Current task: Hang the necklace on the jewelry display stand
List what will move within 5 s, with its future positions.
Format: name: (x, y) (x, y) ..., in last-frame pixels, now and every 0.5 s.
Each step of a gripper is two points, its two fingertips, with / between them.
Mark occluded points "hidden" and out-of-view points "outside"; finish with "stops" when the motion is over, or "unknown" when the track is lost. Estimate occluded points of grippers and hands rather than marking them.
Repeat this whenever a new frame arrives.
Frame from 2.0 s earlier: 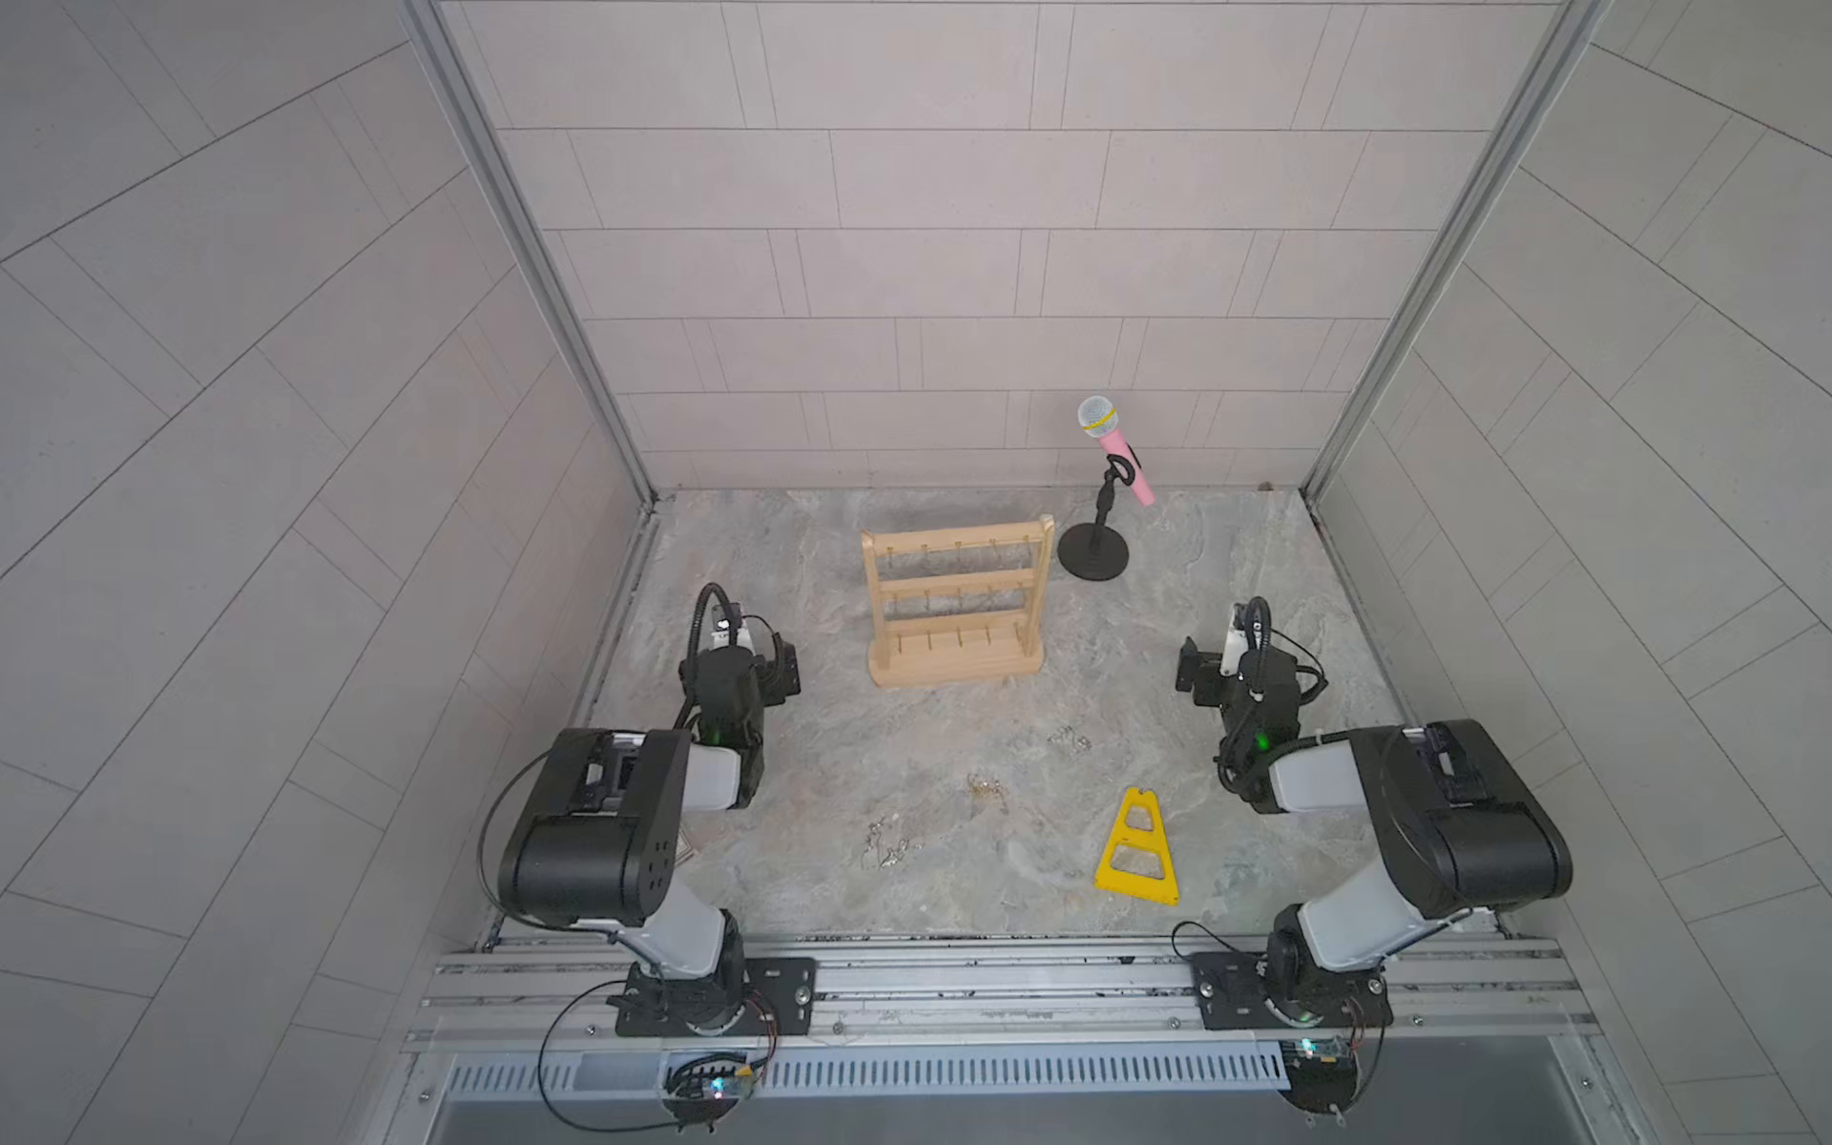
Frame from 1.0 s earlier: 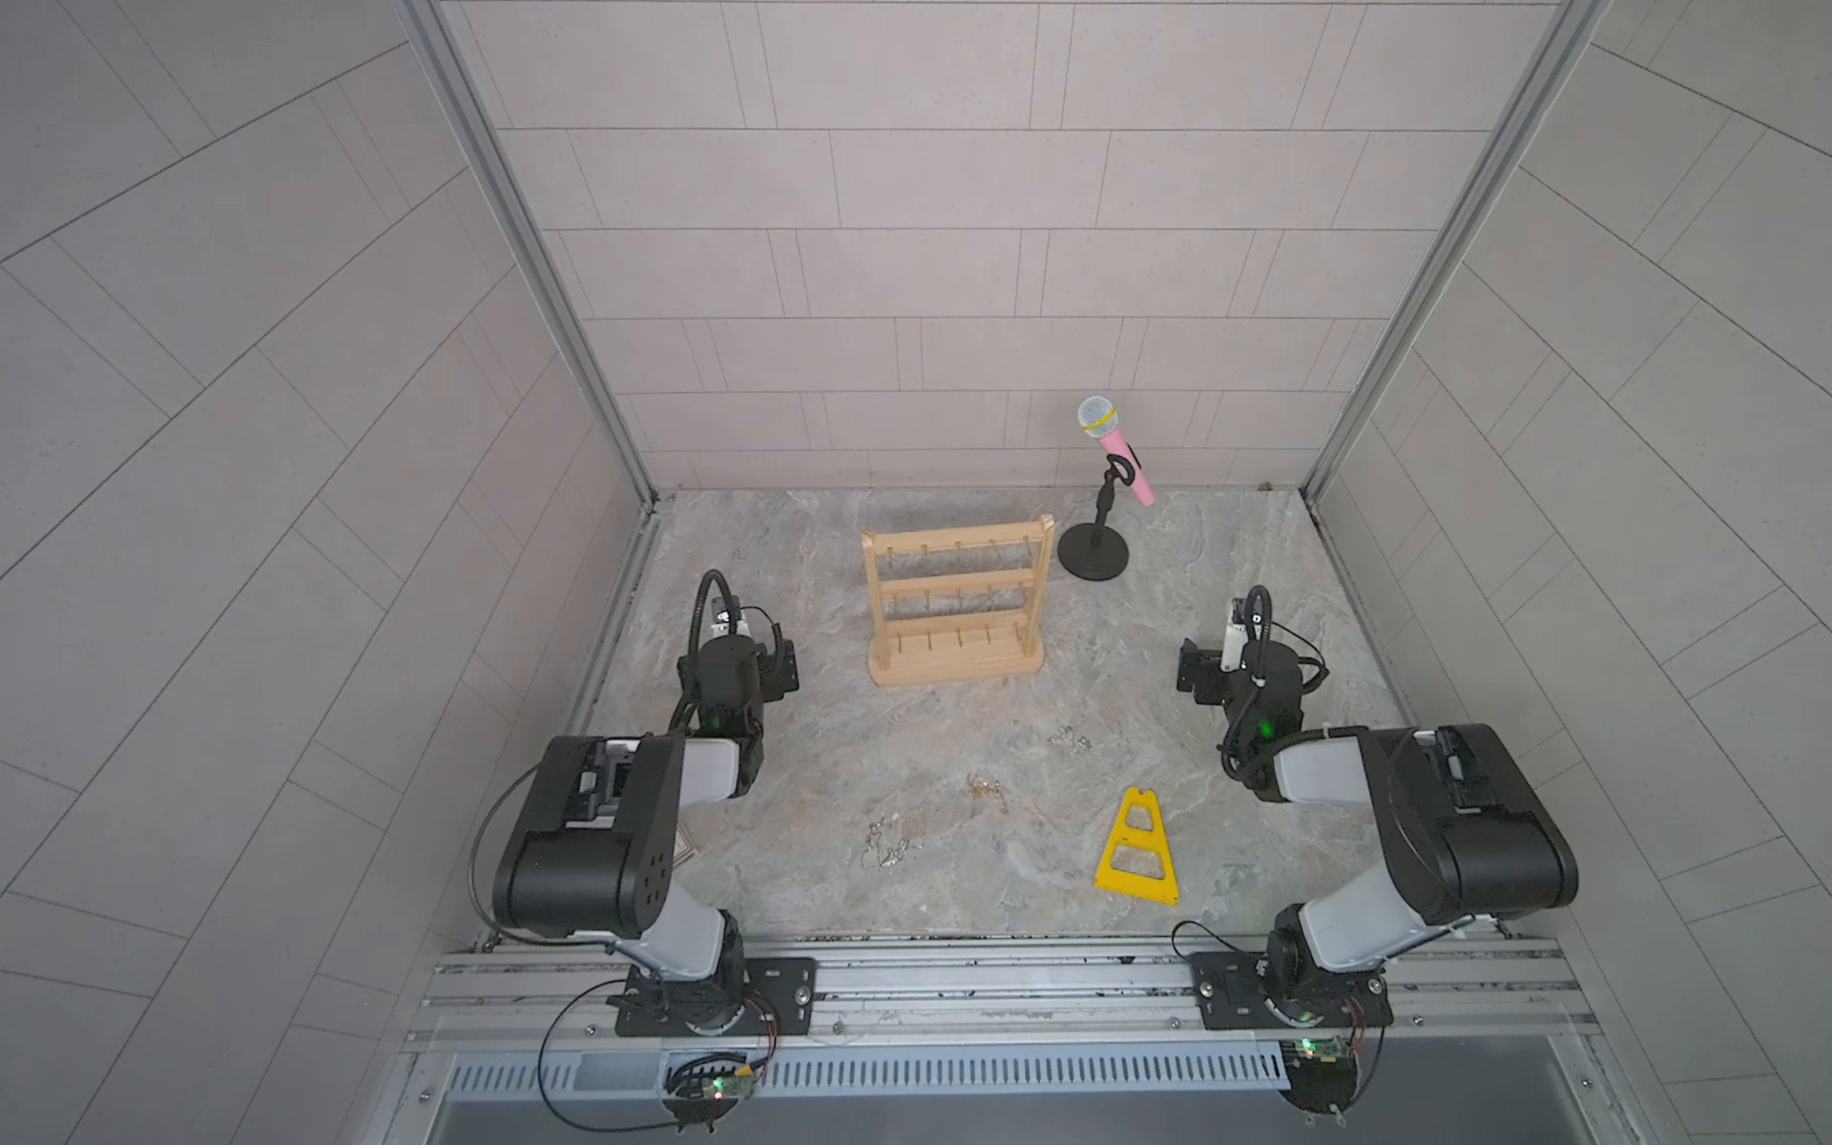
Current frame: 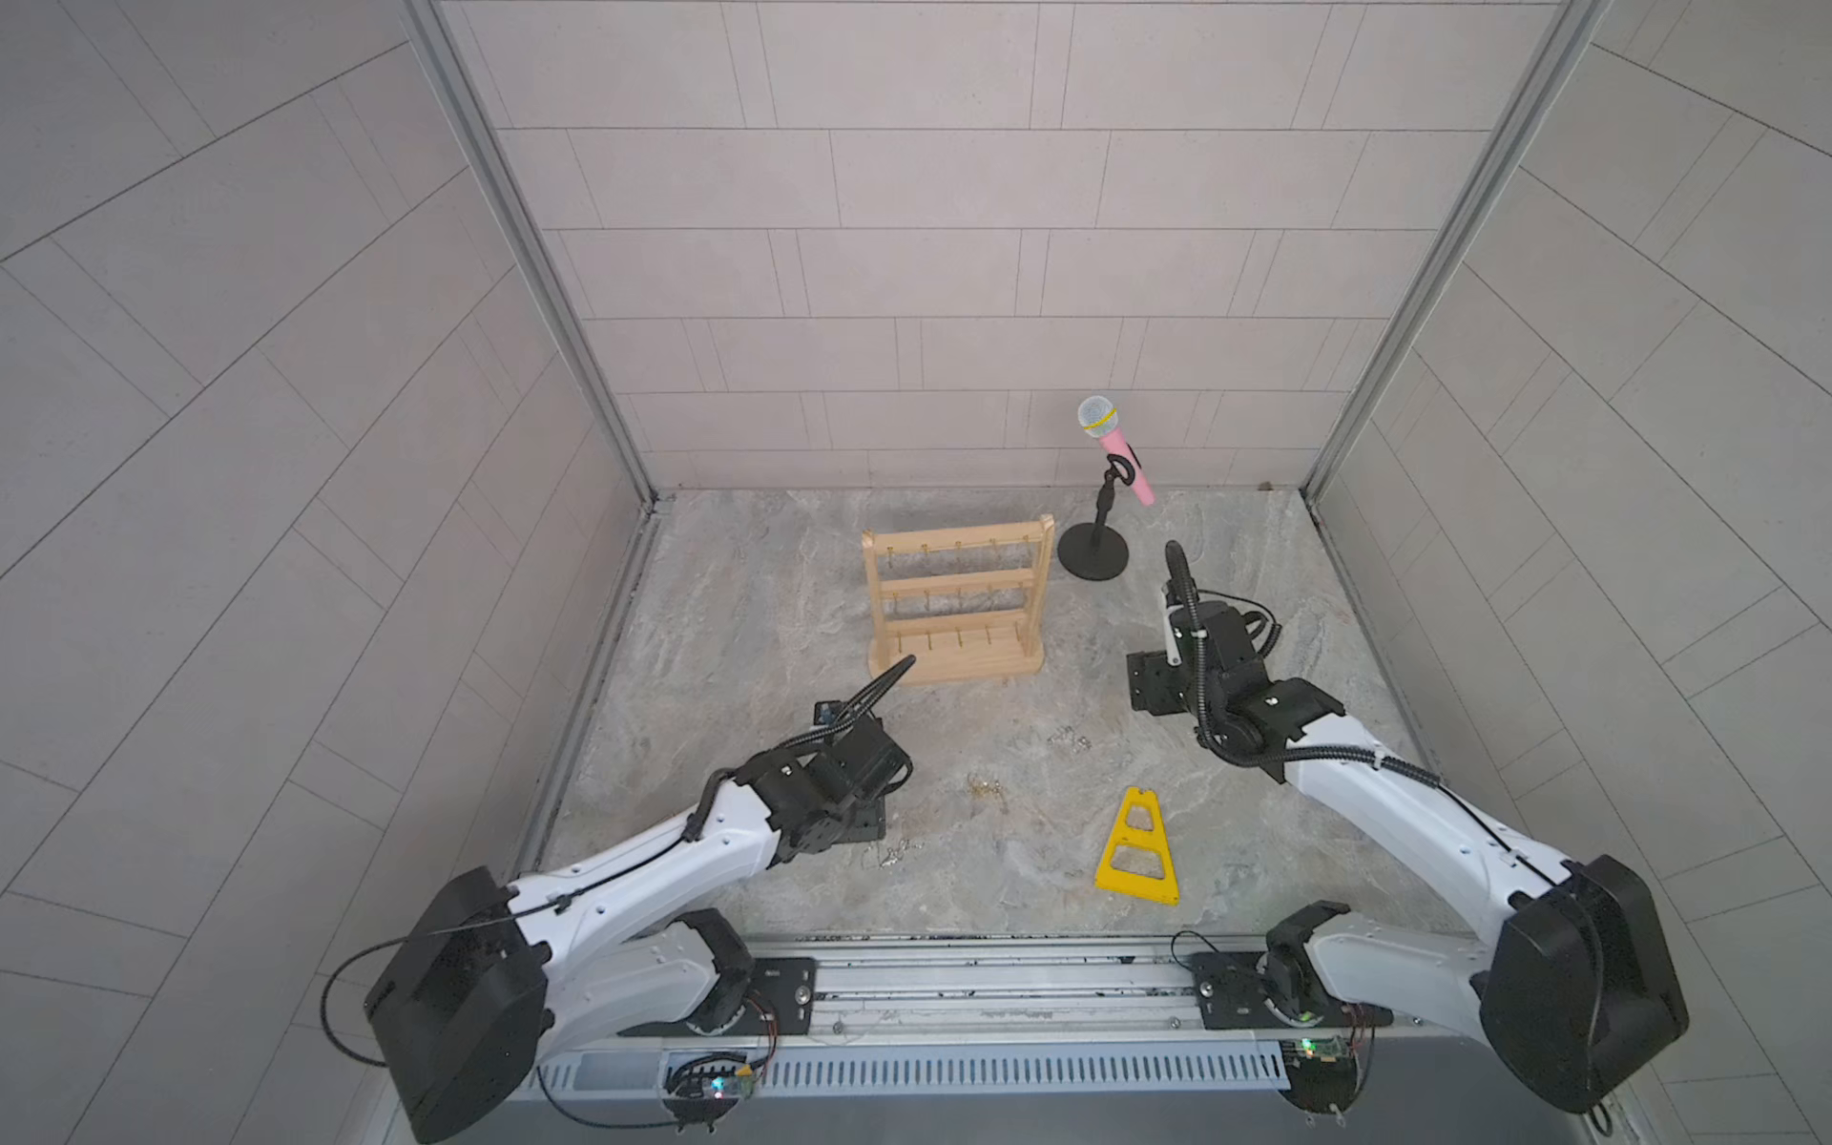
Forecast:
left gripper: (882, 822)/(830, 822) (897, 843)/(853, 843) (904, 843)/(868, 843) (901, 839)/(882, 839) (893, 838)/(887, 838) (893, 831)/(887, 831) (893, 803)/(887, 803) (893, 772)/(887, 772) (901, 748)/(895, 748) (916, 744)/(910, 744) (921, 749)/(915, 749)
right gripper: (1131, 673)/(1177, 673) (1111, 689)/(1154, 685) (1105, 693)/(1148, 687) (1105, 692)/(1148, 687) (1101, 688)/(1144, 682) (1085, 703)/(1122, 691) (1031, 727)/(1061, 704) (969, 751)/(993, 713) (922, 750)/(940, 708) stops

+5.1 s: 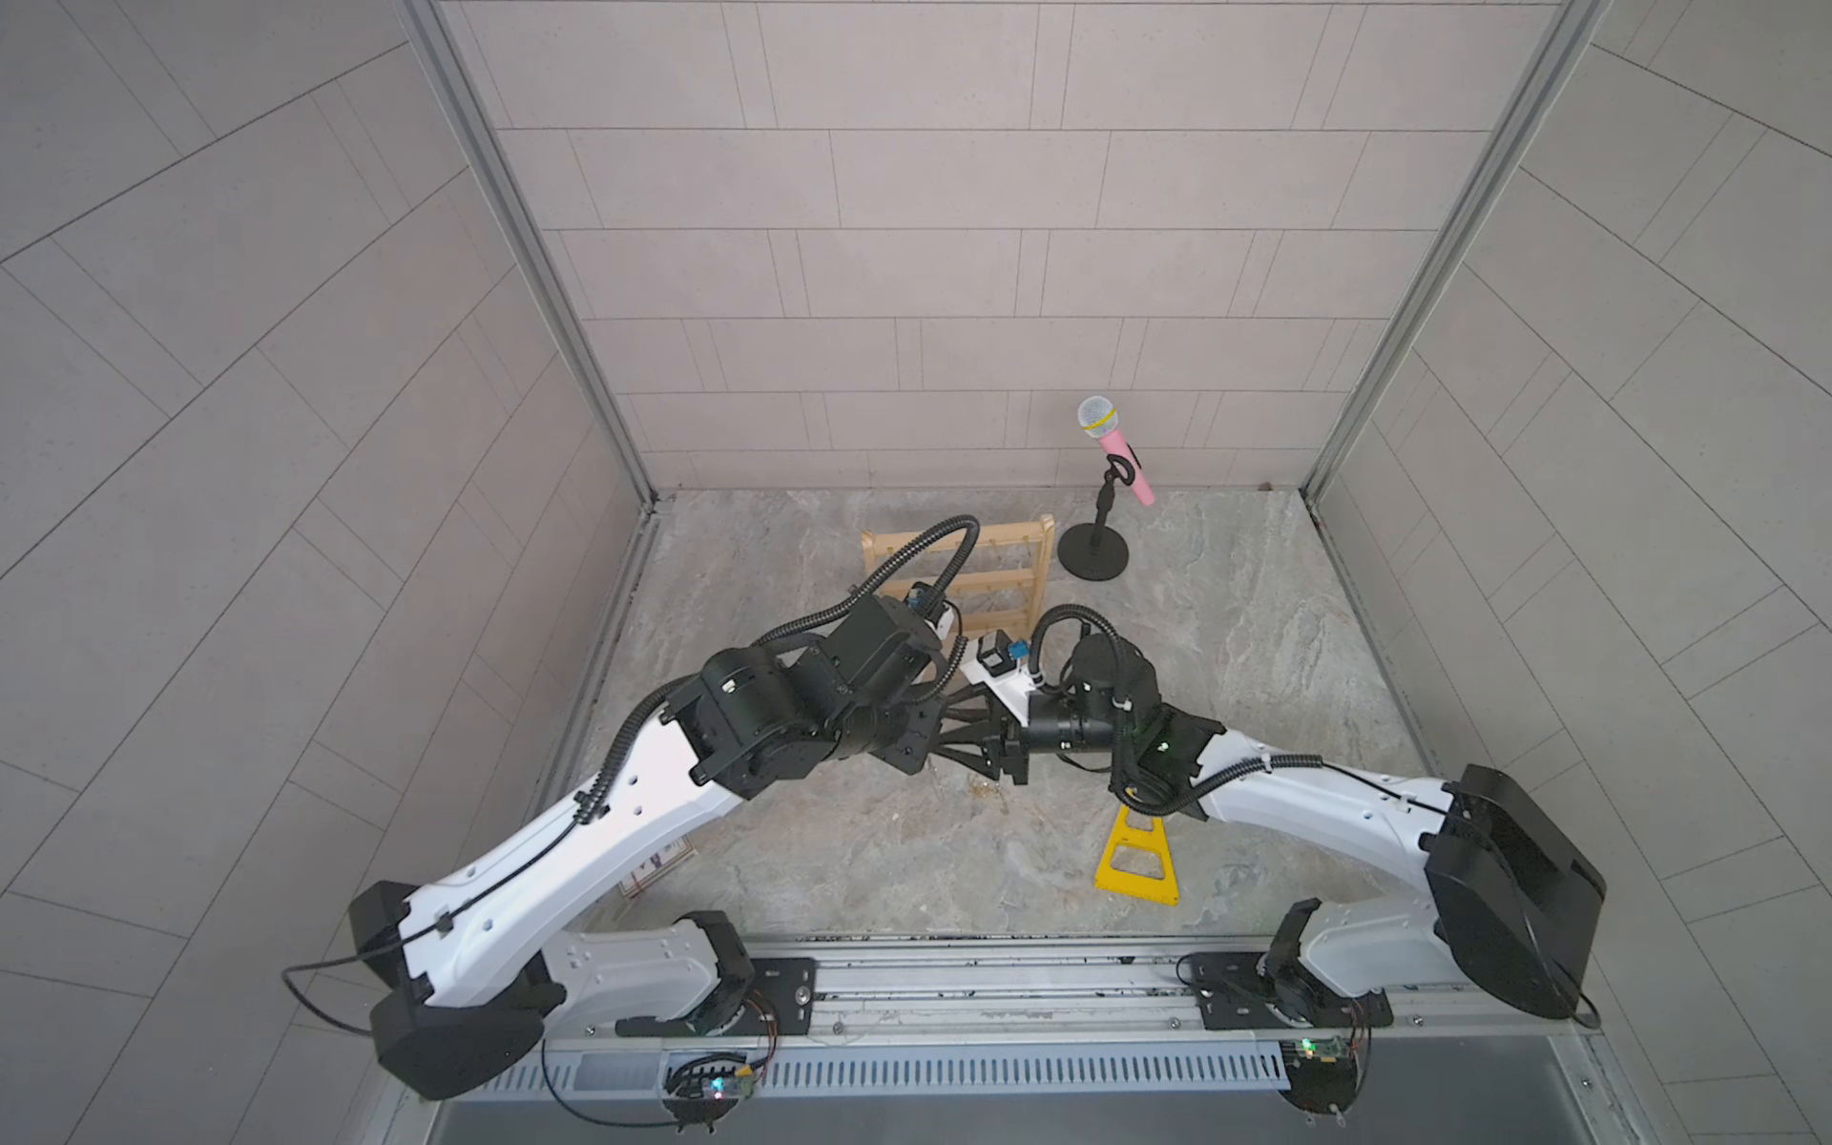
silver chain necklace: hidden hidden hidden hidden hidden (930, 759) (941, 744) (958, 720) stops
left gripper: (922, 750)/(916, 750) (922, 750)/(916, 750) (921, 749)/(915, 749) (919, 746)/(913, 746) (922, 744)/(908, 741) (916, 736)/(889, 728) (926, 729)/(895, 718) (951, 727)/(922, 711) (961, 702)/(934, 691) (965, 684)/(941, 676) (967, 677)/(946, 670)
right gripper: (922, 741)/(939, 707) (918, 750)/(931, 721) (915, 750)/(923, 732) (913, 749)/(918, 740) (915, 744)/(918, 741) (918, 735)/(919, 732) (931, 712)/(931, 709) (952, 682)/(952, 679) stops

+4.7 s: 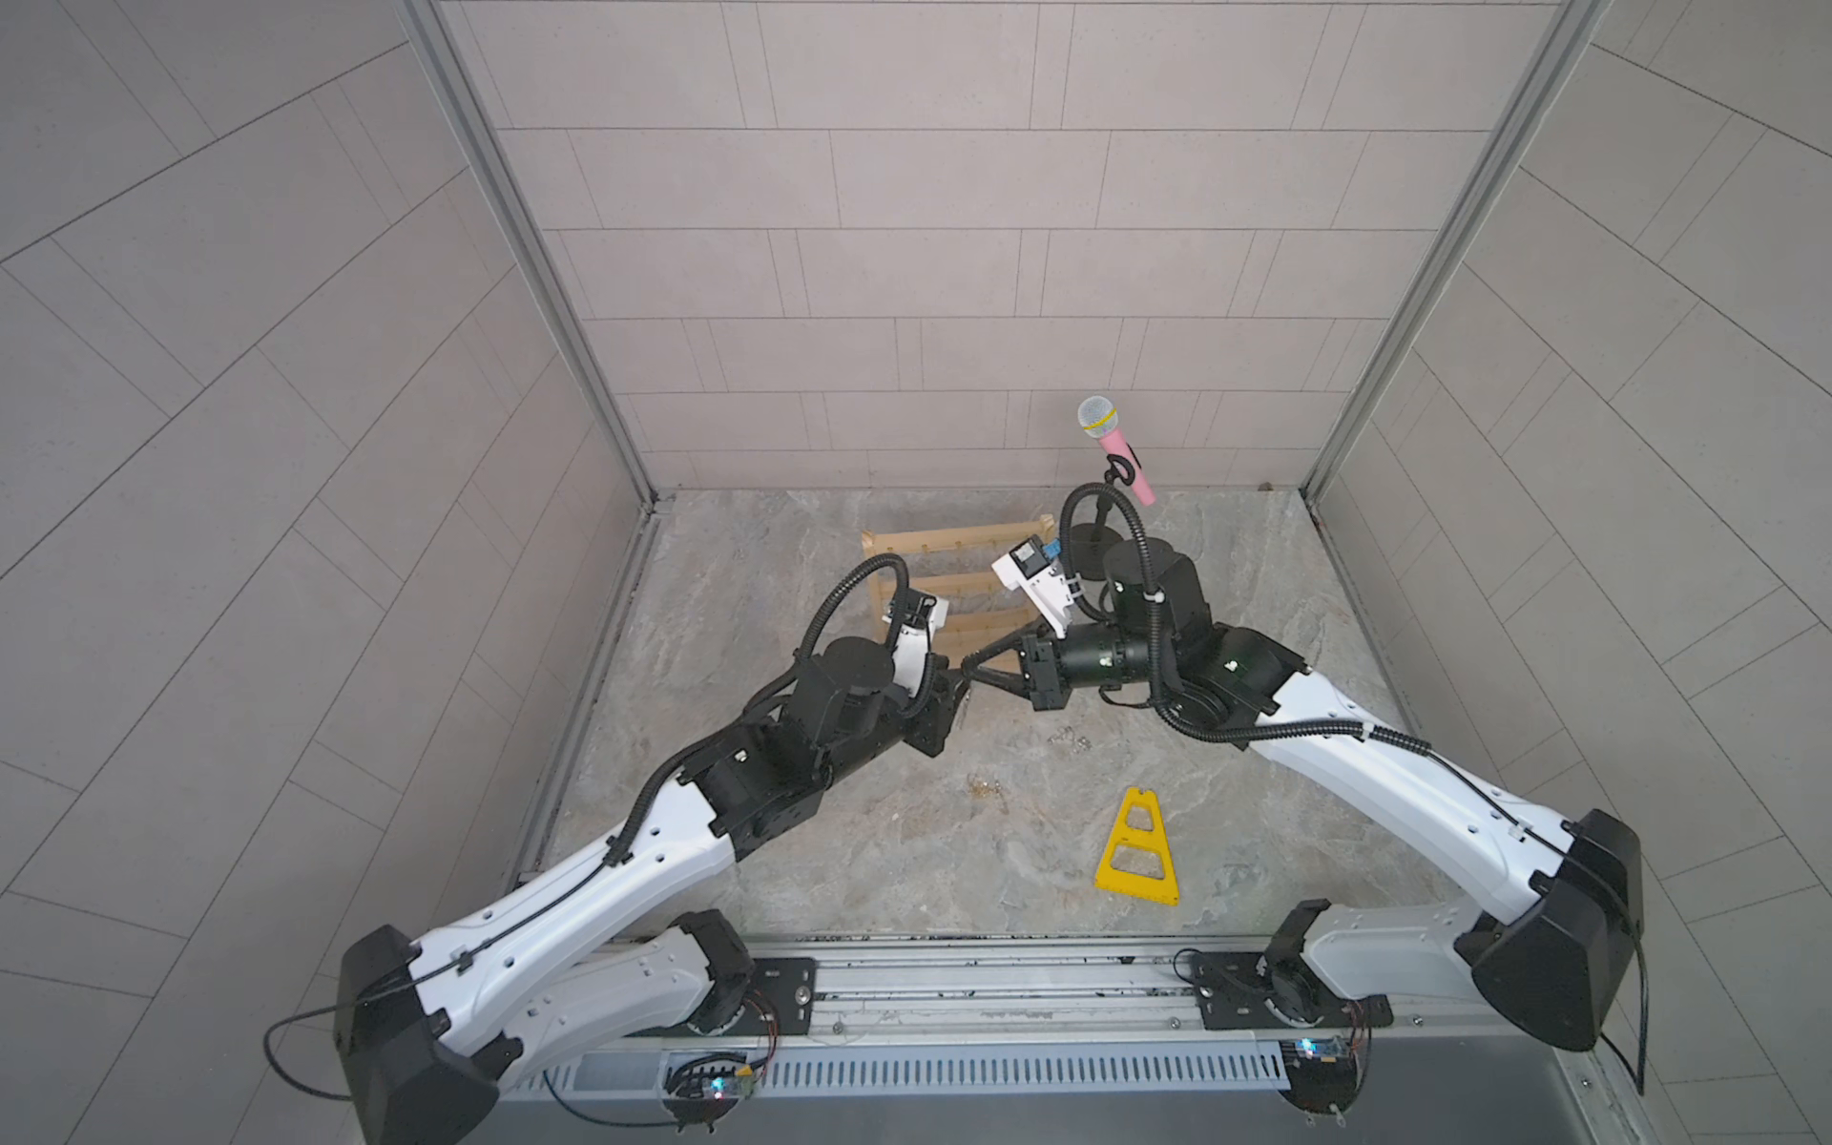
silver chain necklace: (959, 707) (959, 707) (959, 707) (961, 707) (962, 707) (959, 707) (957, 706) (956, 703) (956, 700) (954, 691) (968, 665)
left gripper: (967, 678)/(945, 670) (967, 677)/(946, 670) (967, 676)/(948, 670) (967, 674)/(948, 670) (965, 673)/(950, 668) (962, 668)/(950, 665) (959, 663)/(950, 660) (955, 656)/(949, 654) (953, 646)/(947, 646) (951, 641)/(945, 641) (963, 629)/(957, 629)

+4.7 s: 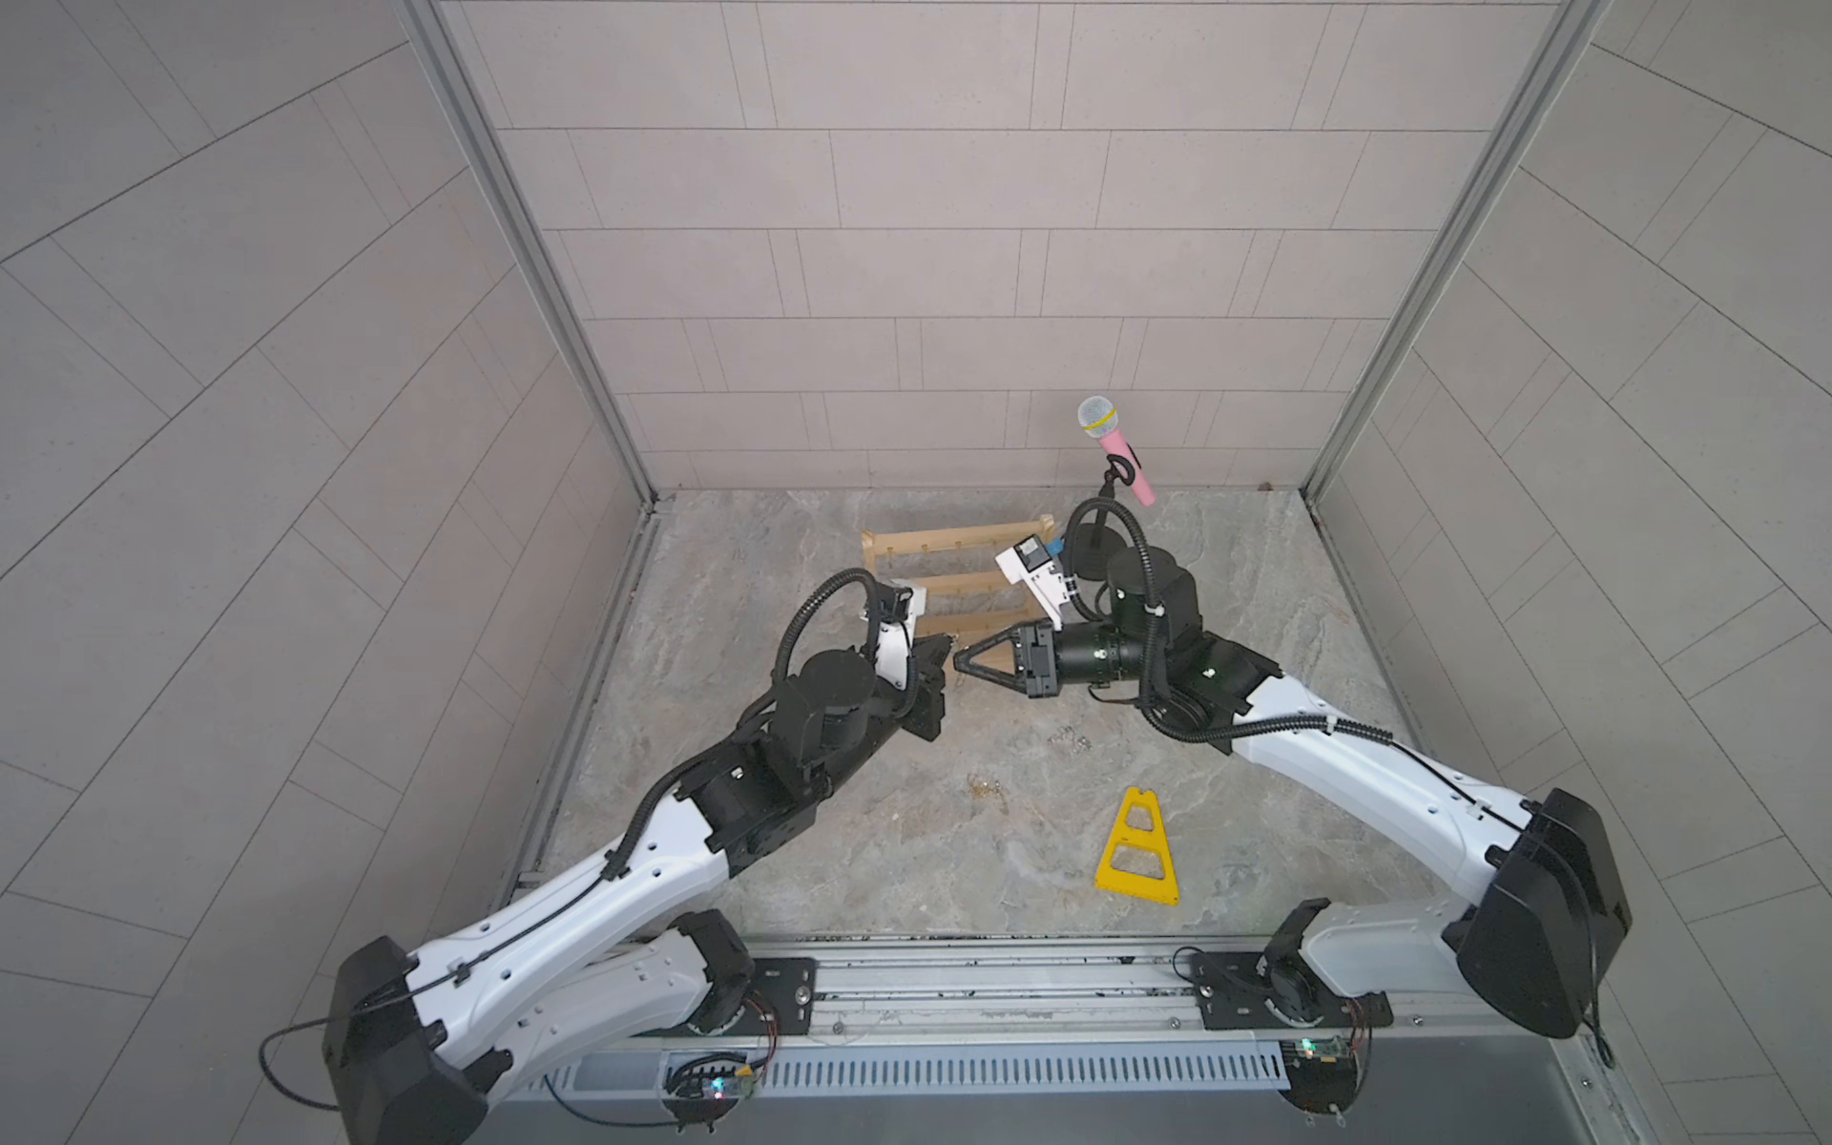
silver chain necklace: (953, 687) (981, 647) (1010, 606) (1029, 580) (1034, 562) (1030, 552) (1028, 553) (1030, 558) (1030, 561) (1030, 565) hidden
left gripper: (950, 638)/(945, 638) (974, 621)/(968, 620) (997, 604)/(991, 602) (1019, 589)/(1013, 586) (1028, 576)/(1022, 573) (1023, 571)/(1017, 568) (1020, 573)/(1014, 570) (1025, 576)/(1020, 573) stops
right gripper: (953, 664)/(953, 661) (990, 622)/(990, 620) (1027, 581)/(1027, 578) (1044, 557)/(1044, 554) (1042, 542)/(1042, 539) (1036, 532)/(1036, 530) (1036, 533)/(1036, 530) (1036, 542)/(1036, 539) (1034, 555)/(1037, 548) (1042, 586)/(1048, 575) (1035, 597)/(1042, 586)

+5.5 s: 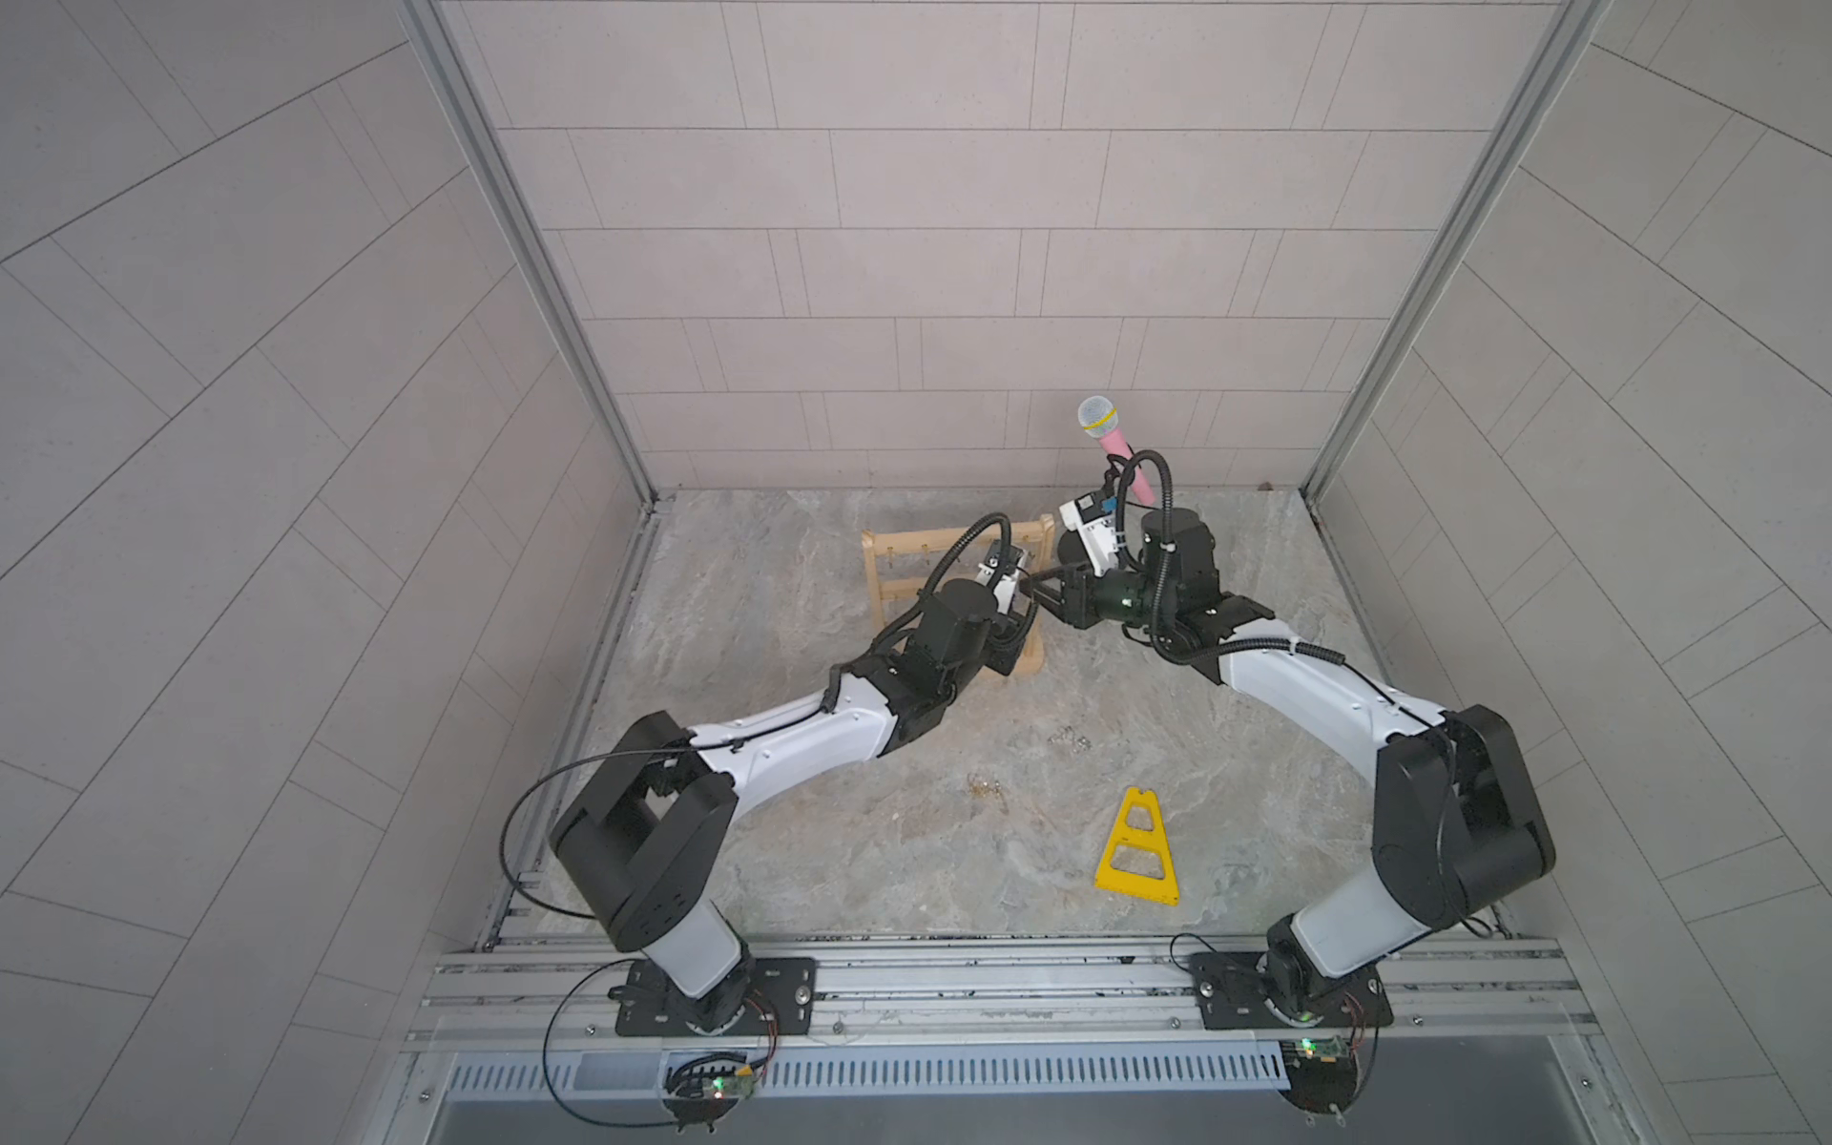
left gripper: (1030, 584)/(1025, 581) (1030, 584)/(1025, 581) (1031, 584)/(1026, 581) (1035, 584)/(1030, 581) (1043, 589)/(1037, 586) (1045, 590)/(1039, 587) (1047, 593)/(1035, 587) (1050, 595)/(1027, 584) (1020, 597)/(990, 589) (986, 628)/(954, 619) (974, 633)/(940, 625)

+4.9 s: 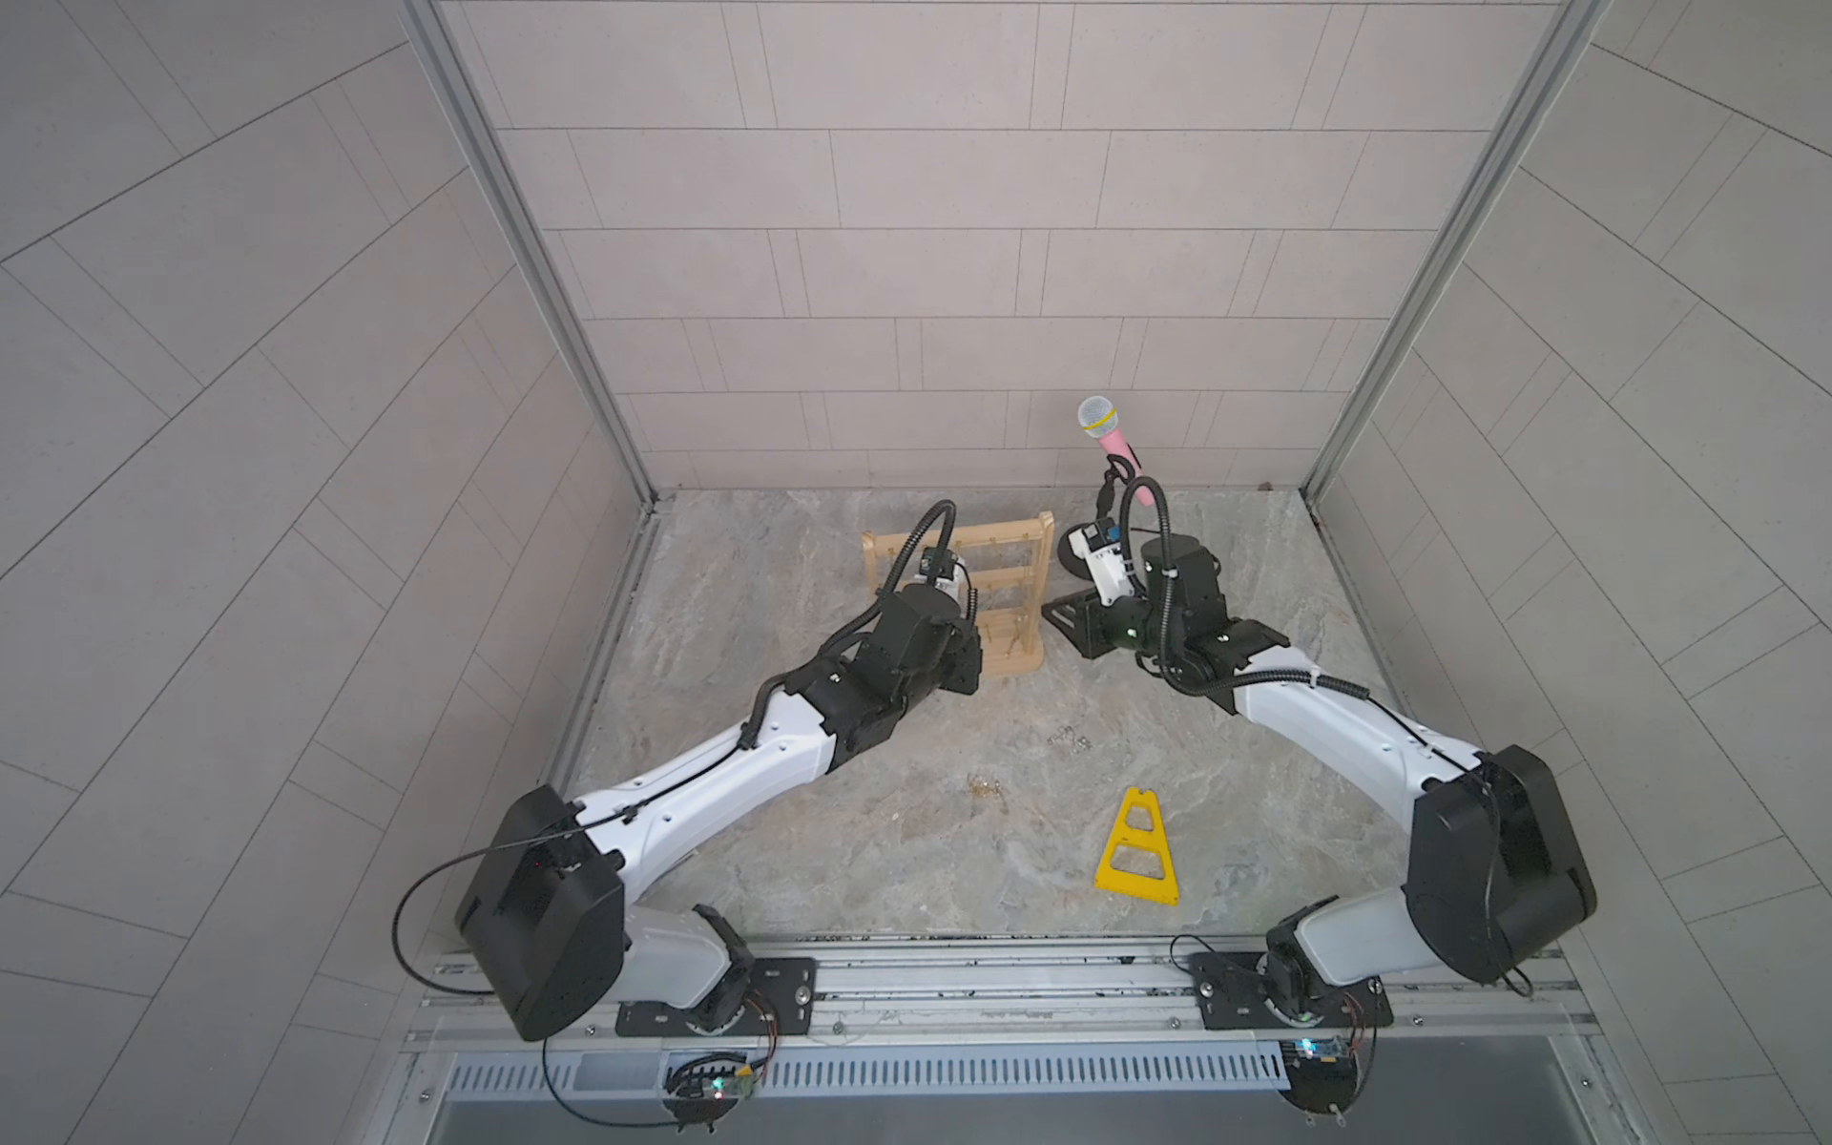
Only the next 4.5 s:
left gripper: (982, 633)/(948, 624) (942, 636)/(908, 631) (918, 638)/(884, 636) (912, 639)/(879, 639) (902, 641)/(884, 641) stops
right gripper: (1039, 613)/(1050, 601) (1034, 623)/(1050, 612) (1021, 628)/(1044, 617) (1016, 618)/(1042, 607) (1013, 615)/(1039, 607) (1019, 615)/(1033, 610) (1022, 618)/(1033, 610) (1015, 626)/(1032, 616) stops

